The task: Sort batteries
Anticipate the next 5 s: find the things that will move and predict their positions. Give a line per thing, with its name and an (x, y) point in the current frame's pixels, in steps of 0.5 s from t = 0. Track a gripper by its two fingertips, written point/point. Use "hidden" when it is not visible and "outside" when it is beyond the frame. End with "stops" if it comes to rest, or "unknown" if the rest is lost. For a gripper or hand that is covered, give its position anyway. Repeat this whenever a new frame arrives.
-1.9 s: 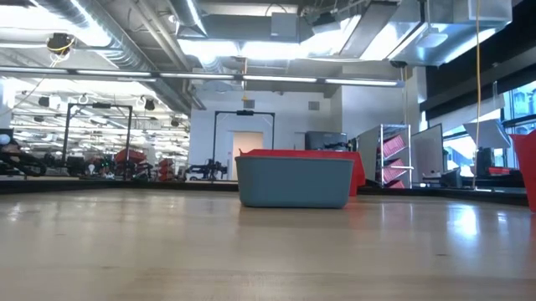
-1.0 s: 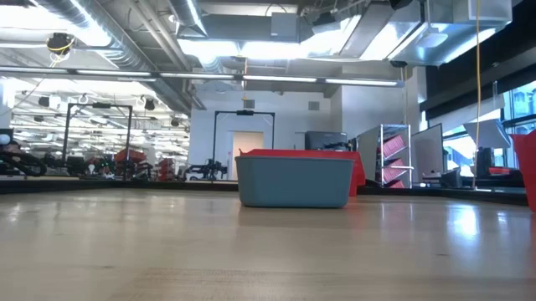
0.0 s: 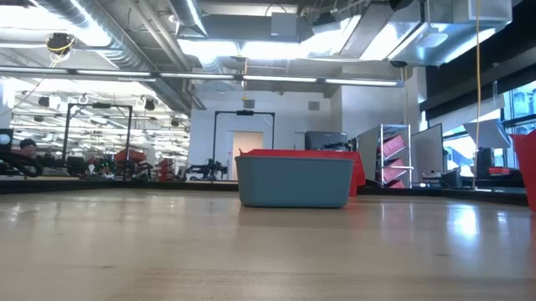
black and copper battery: hidden hidden hidden hidden (432, 206) (457, 202) (482, 199) stops
robot's left gripper: outside outside outside outside (137, 88)/(137, 88) (137, 86)/(137, 86) outside outside stops
robot's right gripper: outside outside outside outside outside outside/(358, 21) outside/(389, 6) outside/(381, 7) (376, 7)/(356, 28) outside/(365, 26) outside/(364, 24)

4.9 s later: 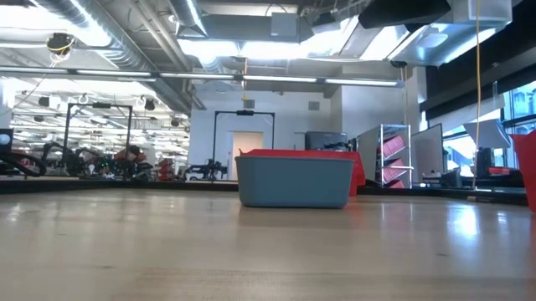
black and copper battery: hidden hidden hidden (28, 213) (55, 201) (68, 196) (69, 196) (102, 144) (149, 65) hidden hidden
robot's left gripper: outside outside outside outside (90, 123)/(101, 127) (85, 196)/(99, 194) (81, 200)/(85, 201) (107, 177)/(108, 176) outside outside outside
robot's right gripper: outside/(364, 24) outside/(364, 25) outside/(364, 25) outside/(366, 25) outside/(366, 25) outside/(368, 26) outside/(368, 27) outside/(381, 20) outside outside outside

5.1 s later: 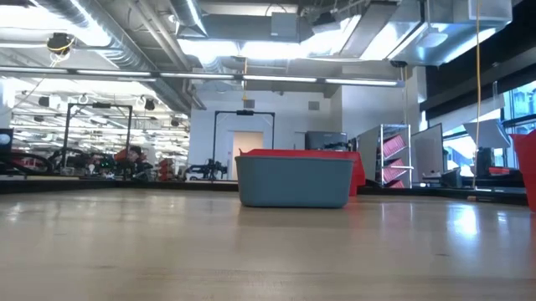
robot's left gripper: outside outside outside outside outside outside outside (180, 104)/(194, 92) (211, 153)/(222, 156) (193, 171)/(203, 177) (186, 177)/(196, 183)
robot's right gripper: outside outside outside (287, 33)/(287, 35) (321, 151)/(322, 151) (313, 170)/(314, 171) (314, 165)/(317, 166) (360, 90)/(361, 91) (443, 117)/(446, 115) (469, 174)/(474, 166) (472, 194)/(472, 189)

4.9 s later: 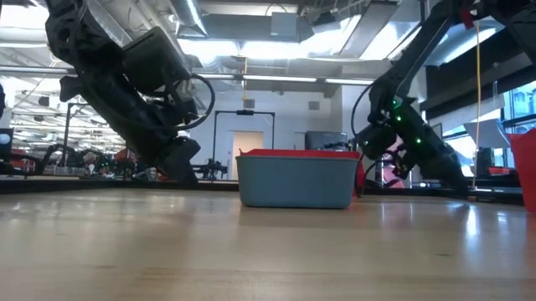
black and copper battery: (482, 199) (482, 199) (486, 200) (487, 200) (472, 201) (380, 196) (360, 195) (355, 197) (355, 198) (357, 198) (341, 158)
robot's left gripper: (186, 177)/(196, 183) (189, 176)/(199, 181) (189, 176)/(198, 181) (189, 176)/(198, 181) (188, 176)/(198, 182) (188, 176)/(198, 182) (188, 176)/(198, 182) (188, 176)/(198, 181) (188, 176)/(198, 181) (188, 176)/(198, 182) (184, 168)/(194, 172)
robot's right gripper: (468, 195)/(467, 189) (471, 199)/(472, 195) (486, 200)/(484, 196) (485, 204)/(484, 203) (481, 206)/(480, 205) (374, 195)/(374, 195) (344, 185)/(345, 187) (348, 212)/(348, 212) (337, 170)/(337, 172) (354, 212)/(354, 212) (355, 205)/(355, 205)

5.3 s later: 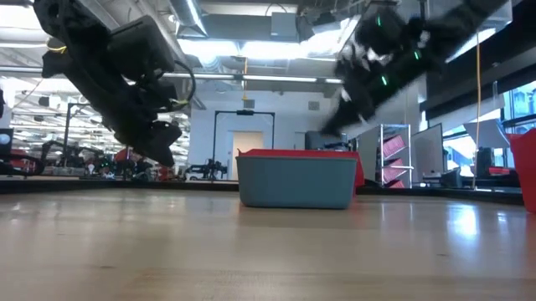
robot's left gripper: (163, 155)/(173, 162) (161, 155)/(172, 161) (162, 155)/(172, 161) (167, 125)/(171, 129) (93, 98)/(83, 95) outside outside outside outside (60, 161)/(59, 160) (97, 116)/(72, 114)
robot's right gripper: (324, 139)/(325, 139) (284, 135)/(284, 135) (282, 166)/(281, 167) (292, 114)/(294, 114) (256, 72)/(256, 78) outside/(268, 12) outside outside outside outside outside

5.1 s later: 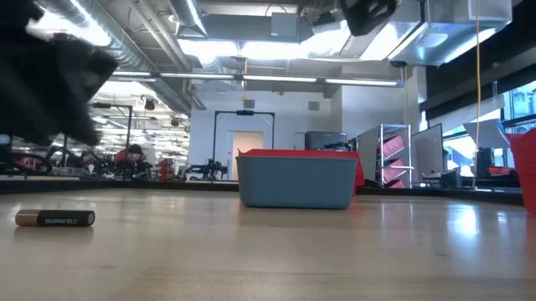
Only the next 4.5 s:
black and copper battery: (54, 218) hidden hidden hidden hidden hidden hidden (280, 145) hidden hidden
robot's left gripper: (90, 139)/(50, 140) (48, 220)/(2, 230) (39, 251)/(30, 255) (24, 1)/outside outside outside outside (118, 81)/(95, 58) (112, 89)/(87, 65) (159, 147)/(161, 135)
robot's right gripper: outside outside outside outside outside outside outside (284, 130)/(286, 131) (291, 166)/(296, 168) (316, 81)/(322, 84)

